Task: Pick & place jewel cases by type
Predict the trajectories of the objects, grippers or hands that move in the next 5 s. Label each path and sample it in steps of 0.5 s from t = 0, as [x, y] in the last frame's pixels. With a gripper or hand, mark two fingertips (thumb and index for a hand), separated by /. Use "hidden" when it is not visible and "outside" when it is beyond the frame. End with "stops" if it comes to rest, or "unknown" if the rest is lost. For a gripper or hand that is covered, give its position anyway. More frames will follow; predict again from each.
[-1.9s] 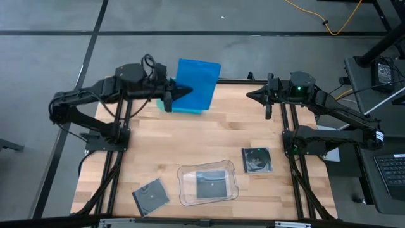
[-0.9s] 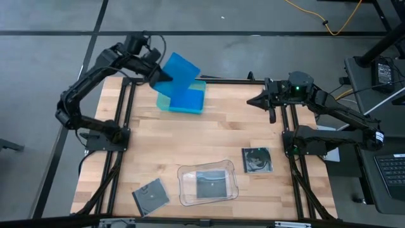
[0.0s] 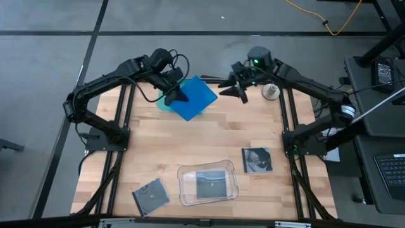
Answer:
translucent blue jewel case: [193, 98] [193, 97] [194, 97] [195, 98] [196, 97] [198, 98] [198, 99] [197, 98] [197, 97] [186, 75] [178, 64]
robot's left gripper: [188, 101]/[188, 101] [189, 100]/[189, 100] [189, 99]/[189, 101] [178, 90]/[179, 94] [186, 92]/[187, 97] [186, 87]/[187, 90] [189, 87]/[189, 92] [193, 91]/[194, 97] [194, 92]/[194, 92] [189, 78]/[189, 78] [166, 59]/[166, 60]
robot's right gripper: [219, 94]/[218, 88] [209, 95]/[208, 89] [209, 93]/[208, 91] [210, 93]/[210, 92] [210, 93]/[210, 92] [212, 95]/[211, 93] [211, 94]/[211, 92] [211, 94]/[211, 92] [211, 92]/[211, 91] [222, 83]/[221, 78] [232, 84]/[231, 80]

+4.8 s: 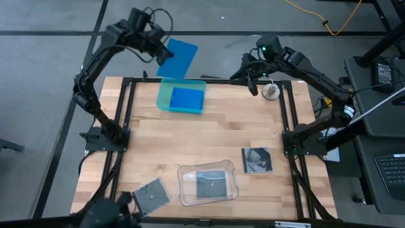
translucent blue jewel case: [177, 59] [178, 71] [179, 83] [180, 95] [182, 96] stops
operator's hand: outside outside outside [143, 219]/[146, 212] [148, 221]/[151, 214] [153, 224]/[156, 216] [151, 223]/[155, 215] [139, 218]/[143, 209] [147, 225]/[149, 216] outside outside
robot's left gripper: [173, 56]/[174, 56] [167, 64]/[168, 65] [176, 76]/[176, 76] [184, 90]/[184, 90] [185, 94]/[185, 95] [185, 94]/[184, 97] [188, 80]/[187, 86] [174, 71]/[176, 76] [170, 87]/[171, 88] [176, 88]/[176, 89] [181, 99]/[181, 99]
robot's right gripper: [231, 83]/[230, 79] [232, 84]/[232, 80] [231, 85]/[231, 81] [232, 87]/[232, 83] [232, 87]/[232, 83] [232, 87]/[232, 83] [232, 88]/[232, 83] [234, 90]/[234, 86] [244, 99]/[245, 95] [259, 120]/[260, 117] [270, 135]/[271, 133]

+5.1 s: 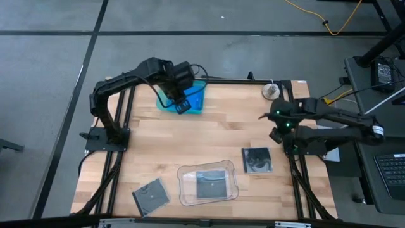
black jewel case: [257, 160] [257, 160] [257, 160] [252, 159] [237, 157] [228, 155] [228, 155] [228, 155] [229, 153] [228, 142] [226, 139]
clear plastic container: [208, 183] [208, 183] [208, 183] [208, 183] [202, 184] [199, 185] stops
robot's left gripper: [182, 102]/[182, 102] [184, 126]/[184, 127] [187, 128]/[187, 128] [189, 127]/[189, 127] [189, 127]/[189, 127] [190, 142]/[190, 142] [205, 148]/[205, 148] [217, 147]/[217, 147] [215, 151]/[215, 151] [216, 133]/[216, 133] [213, 125]/[213, 125]
robot's right gripper: [272, 138]/[273, 137] [275, 147]/[275, 147] [276, 159]/[276, 159] [267, 164]/[267, 164] [251, 155]/[251, 155] [249, 151]/[249, 151] [247, 150]/[247, 150] [247, 150]/[247, 150] [247, 150]/[247, 150] [246, 148]/[246, 147] [246, 147]/[246, 147]

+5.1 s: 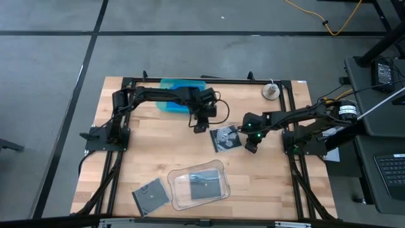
black jewel case: [226, 139] [226, 139] [226, 139] [225, 138] [224, 137] [225, 135] [227, 132] [228, 130] [230, 128] [232, 127] [233, 126]
robot's left gripper: [209, 128]/[209, 128] [205, 141]/[205, 141] [212, 142]/[214, 143] [210, 141]/[215, 144] [211, 139]/[217, 141] [214, 131]/[220, 134] [217, 129]/[223, 133] [219, 125]/[224, 130] [223, 123]/[227, 129] [226, 127]/[229, 132] [227, 126]/[230, 131]
robot's right gripper: [246, 146]/[246, 146] [245, 141]/[245, 141] [241, 139]/[241, 138] [240, 138]/[240, 138] stops

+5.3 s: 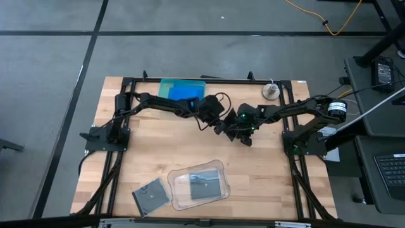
black jewel case: [232, 125] [231, 122] [225, 107] [218, 86] [207, 81] [203, 92] [194, 101] [185, 110] [184, 126] [183, 136] [184, 117]
robot's left gripper: [226, 126]/[229, 129] [224, 125]/[224, 126] [216, 111]/[216, 111] [207, 88]/[208, 88] [192, 85]/[192, 86] [191, 93]/[191, 94] [180, 92]/[180, 93] [172, 101]/[173, 102] [166, 119]/[166, 119] [168, 132]/[168, 132] [171, 118]/[171, 119]
robot's right gripper: [237, 137]/[237, 136] [238, 137]/[238, 137] [239, 125]/[239, 125] [242, 107]/[242, 107] [259, 93]/[259, 92] [259, 92]/[259, 92] [253, 95]/[253, 94] stops

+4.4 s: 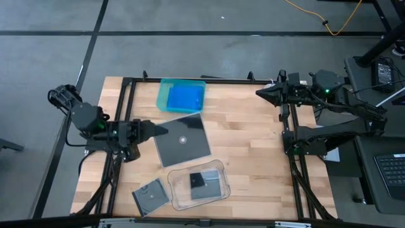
black jewel case: [182, 139] [184, 121] [185, 102] [187, 83] [186, 81] [202, 116] [207, 123] [210, 127] [205, 129] [203, 132] [211, 147]
robot's left gripper: [168, 132]/[168, 132] [170, 123]/[171, 123] [170, 102]/[170, 102] [175, 93]/[175, 93] [175, 91]/[175, 92] [190, 121]/[190, 122] [196, 130]/[196, 130] [197, 130]/[197, 131] [194, 130]/[194, 131] [185, 131]/[186, 133] [166, 114]/[167, 115]
robot's right gripper: [255, 93]/[255, 93] [255, 93]/[255, 93] [256, 92]/[256, 92] [256, 96]/[256, 96] [254, 98]/[254, 98] [237, 106]/[235, 96] [219, 120]/[216, 108] [215, 126]/[211, 117] [213, 123]/[212, 122] [213, 123]/[213, 122] [225, 138]/[224, 137]

